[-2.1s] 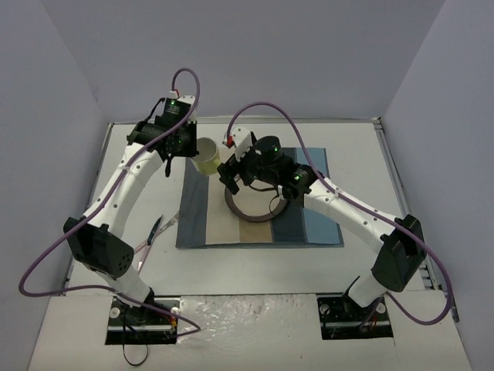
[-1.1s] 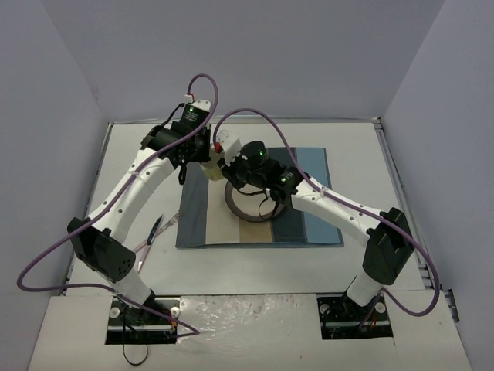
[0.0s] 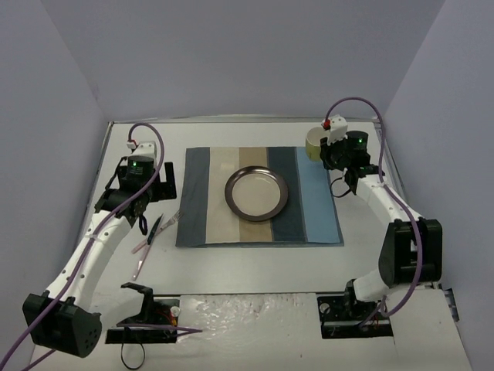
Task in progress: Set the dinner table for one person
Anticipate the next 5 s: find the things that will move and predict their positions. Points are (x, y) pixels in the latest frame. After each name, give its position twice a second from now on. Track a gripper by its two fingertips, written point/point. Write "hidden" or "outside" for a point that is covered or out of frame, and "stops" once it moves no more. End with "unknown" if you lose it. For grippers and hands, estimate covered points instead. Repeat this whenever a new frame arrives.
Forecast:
pink-handled fork: (157, 233) (157, 233) (157, 233) (157, 233) (157, 233) (157, 233) (157, 233) (156, 232) (150, 226) (145, 215) (150, 205)
robot's left gripper: (139, 191)/(170, 188) (133, 191)/(165, 188) (133, 190)/(164, 187) (133, 191)/(165, 187) (134, 190)/(165, 187) (138, 203)/(168, 200) (143, 224)/(169, 220) (143, 232)/(166, 229) (147, 218)/(158, 215) (146, 195)/(150, 194) (139, 191)/(149, 188)
robot's right gripper: (321, 156)/(324, 154) (320, 158)/(323, 156) (317, 152)/(320, 151) (321, 155)/(324, 153) (315, 156)/(334, 147) (317, 129)/(345, 121) (282, 179)/(305, 169) (280, 182)/(303, 170) stops

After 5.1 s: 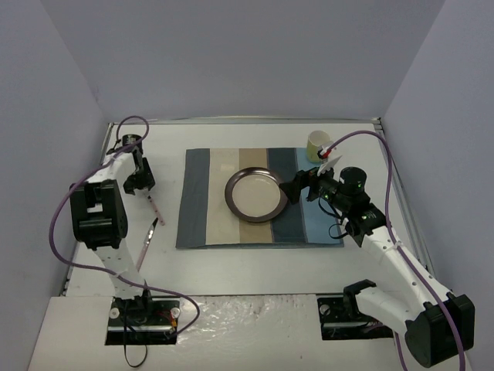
pink-handled fork: (151, 202) (151, 202) (151, 202) (194, 185) (206, 195) (203, 194) (200, 196) stops
robot's left gripper: (136, 193)/(148, 189) (144, 209)/(155, 202) (151, 206)/(153, 204) (195, 185)/(198, 184) (205, 197)/(207, 197) (201, 196)/(204, 196) (197, 199)/(201, 199) (185, 195)/(206, 195) (147, 214)/(175, 208) (137, 235)/(164, 227) (139, 244)/(162, 237)
robot's right gripper: (280, 184)/(303, 173) (280, 184)/(303, 173) (281, 184)/(304, 172) (283, 186)/(307, 174) (288, 189)/(313, 178) (289, 191)/(314, 181) (289, 192)/(314, 181) (289, 193)/(314, 182) (290, 193)/(315, 181) (292, 194)/(316, 182) (293, 196)/(317, 183)

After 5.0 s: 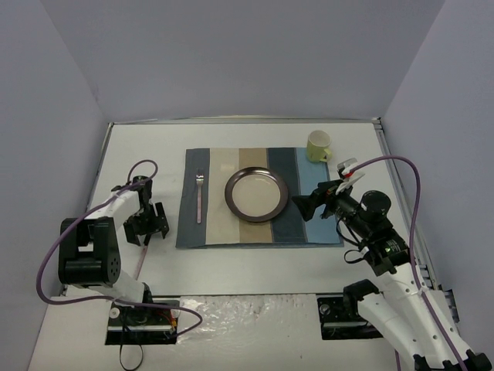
pink-handled knife: (145, 247) (153, 243) (151, 219) (149, 211) (149, 211) (178, 186) (251, 180) (303, 189) (314, 193) stops
robot's left gripper: (140, 244)/(162, 237) (152, 240)/(157, 238) (150, 220)/(153, 218) (144, 219)/(153, 214) (151, 222)/(155, 219) (166, 201)/(169, 200) (256, 177)/(259, 176) (305, 195)/(308, 195) (316, 201)/(318, 200) (313, 201)/(316, 201) (311, 205)/(313, 205)
robot's right gripper: (293, 196)/(317, 183) (293, 197)/(318, 184) (293, 197)/(317, 184) (293, 197)/(317, 184) (293, 197)/(318, 184) (294, 197)/(319, 185) (313, 189)/(342, 177) (331, 199)/(362, 189) (336, 206)/(367, 196) stops

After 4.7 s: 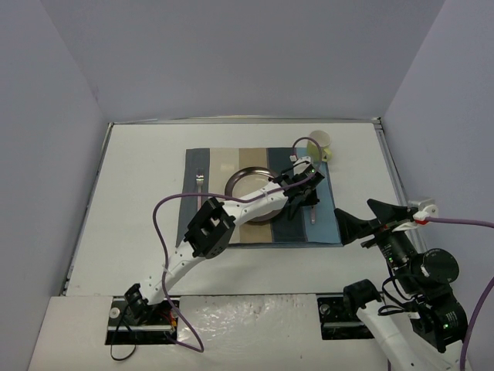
robot's left gripper: (312, 203)/(314, 203) (311, 205)/(313, 205) (311, 205)/(314, 204) (310, 204)/(319, 201) (306, 207)/(316, 204) (311, 210)/(322, 208) (297, 210)/(309, 209) (210, 170)/(228, 169) (104, 204)/(138, 193) (94, 213)/(128, 198) (97, 212)/(131, 198)
robot's right gripper: (336, 208)/(367, 198) (336, 209)/(368, 199) (337, 210)/(368, 200) (337, 210)/(368, 200) (337, 210)/(369, 200) (338, 211)/(370, 200) (341, 209)/(374, 199) (352, 197)/(390, 192) (364, 194)/(404, 196) (373, 197)/(412, 205) (372, 196)/(411, 204)

